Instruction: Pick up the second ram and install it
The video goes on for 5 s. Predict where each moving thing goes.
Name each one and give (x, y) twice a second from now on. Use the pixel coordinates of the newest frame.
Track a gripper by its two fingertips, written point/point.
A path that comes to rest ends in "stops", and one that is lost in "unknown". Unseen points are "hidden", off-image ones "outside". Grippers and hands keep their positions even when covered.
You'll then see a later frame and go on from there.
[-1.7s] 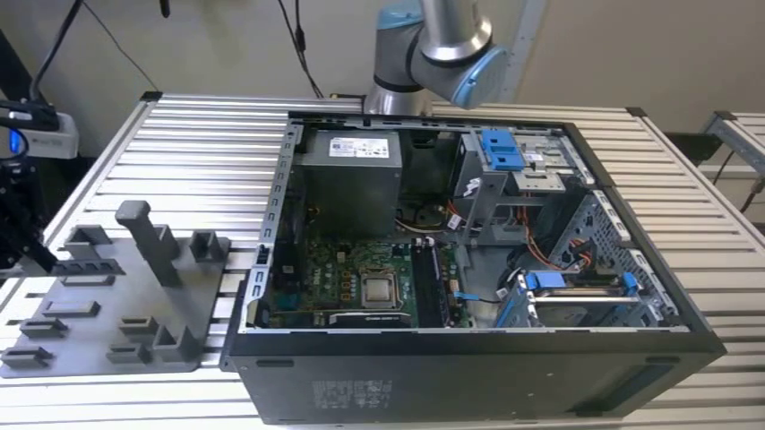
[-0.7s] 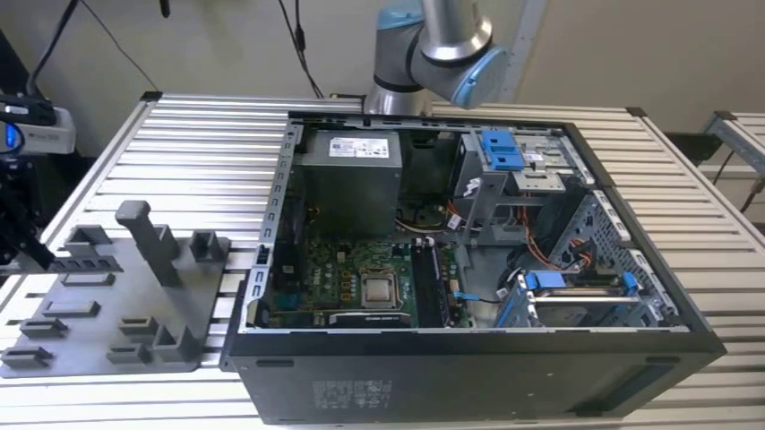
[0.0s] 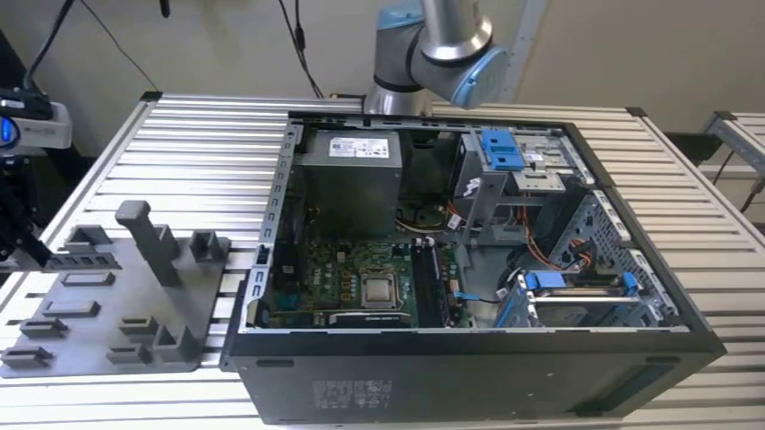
RAM stick with white label: (48, 262) (46, 259) (43, 257) (41, 253) (38, 250) (36, 247) (33, 244) (30, 239) (27, 234) (22, 229) (17, 224)
gripper: (42, 265)/(40, 268) (40, 263)/(38, 266) (38, 261)/(36, 264) (37, 259)/(35, 263) (36, 258)/(34, 261) (32, 253)/(30, 256) (26, 247)/(24, 250) (20, 241)/(18, 244) (15, 236)/(13, 239) (10, 231)/(8, 234) (6, 227)/(4, 230)

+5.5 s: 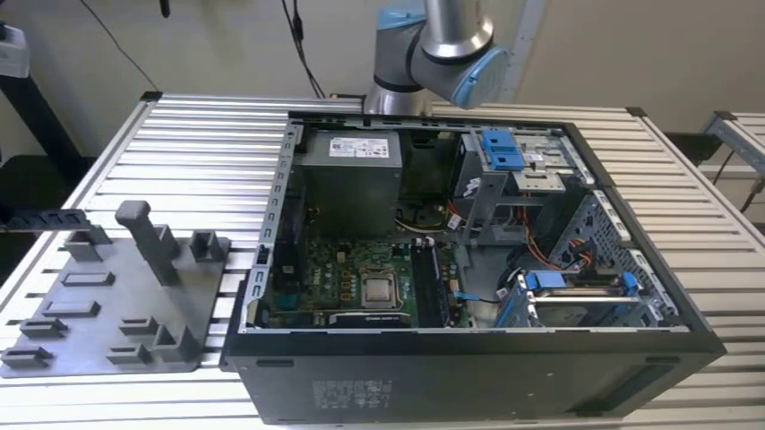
RAM stick with white label: (12, 220) (8, 216) (4, 212) (2, 206) (1, 200) (0, 194) (0, 189) (0, 183) (0, 178) stops
gripper: (4, 224)/(1, 227) (1, 220)/outside outside outside outside outside outside outside outside outside outside

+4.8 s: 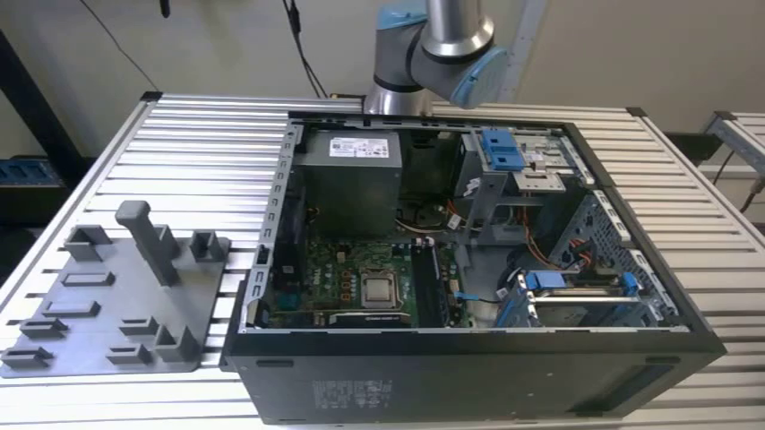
RAM stick with white label: (0, 173) (0, 172) (0, 172) (1, 172) (6, 172) (10, 172) (14, 172) (17, 173) (20, 173) (28, 173) (40, 173)
gripper: outside outside outside outside outside (4, 176)/(1, 180) (8, 176)/(6, 180) (12, 176)/(10, 180) (13, 176)/(11, 180) (22, 176)/(19, 179) (34, 176)/(32, 179)

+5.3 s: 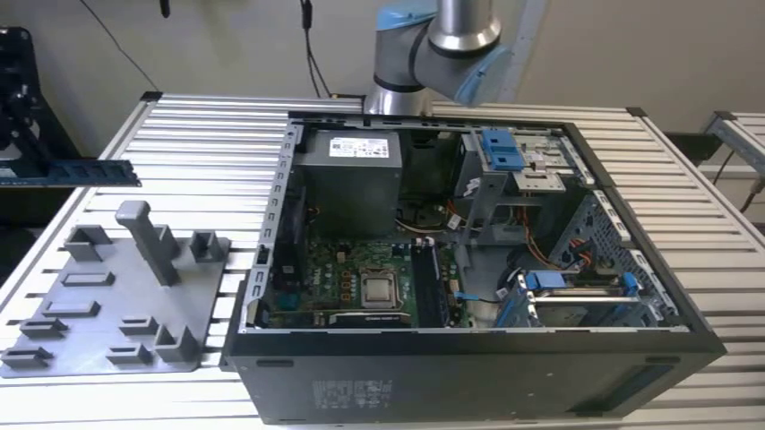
RAM stick with white label: (47, 173) (61, 173) (77, 173) (94, 173) (110, 173) (126, 173) (141, 173) (157, 173) (174, 174) (191, 174) (208, 174)
gripper: (41, 176)/(39, 179) (55, 176)/(53, 179) (73, 176)/(71, 179) (90, 176)/(88, 179) (107, 175)/(105, 179) (122, 175)/(121, 178) (136, 175)/(135, 178) (153, 175)/(151, 178) (169, 175)/(168, 178) (186, 175)/(185, 178) (203, 175)/(202, 178)

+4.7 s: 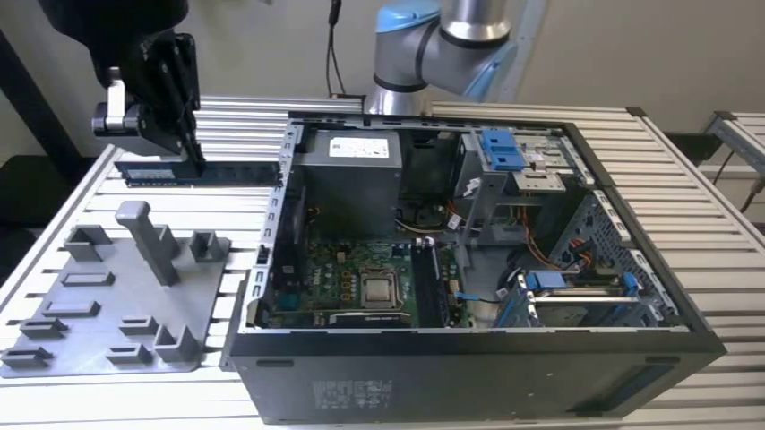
RAM stick with white label: (198, 174) (215, 174) (232, 174) (250, 174) (268, 174) (288, 174) (308, 174) (327, 175) (346, 175) (365, 175) (384, 176)
gripper: (193, 175)/(192, 178) (210, 174)/(209, 178) (227, 174)/(226, 177) (244, 174)/(243, 177) (261, 174)/(261, 177) (281, 174)/(281, 177) (300, 174)/(300, 177) (319, 173)/(319, 176) (339, 173)/(339, 176) (358, 173)/(358, 176) (377, 173)/(377, 176)

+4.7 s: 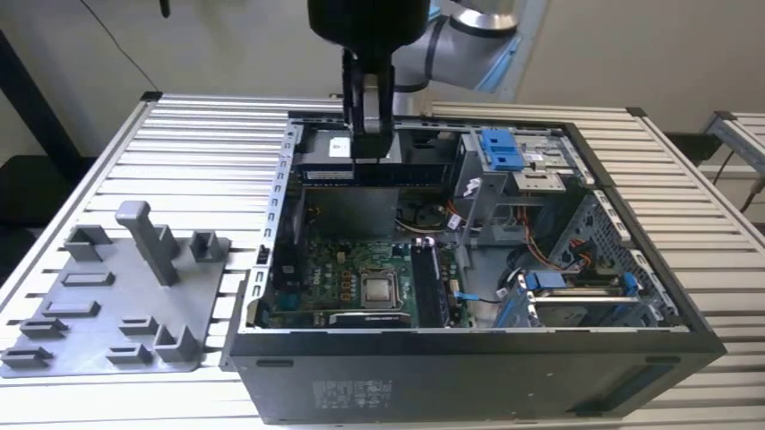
RAM stick with white label: (373, 176) (392, 176) (411, 176) (429, 176) (446, 176) (461, 176) (470, 176) (470, 176) (470, 176) (469, 174) (468, 169)
gripper: (365, 173)/(366, 176) (384, 173)/(385, 176) (402, 172)/(403, 175) (420, 172)/(421, 175) (437, 172)/(438, 175) (453, 172)/(454, 175) (459, 172)/(460, 175) (460, 172)/(461, 175) (460, 172)/(461, 175) (459, 170)/(460, 173) (457, 165)/(458, 167)

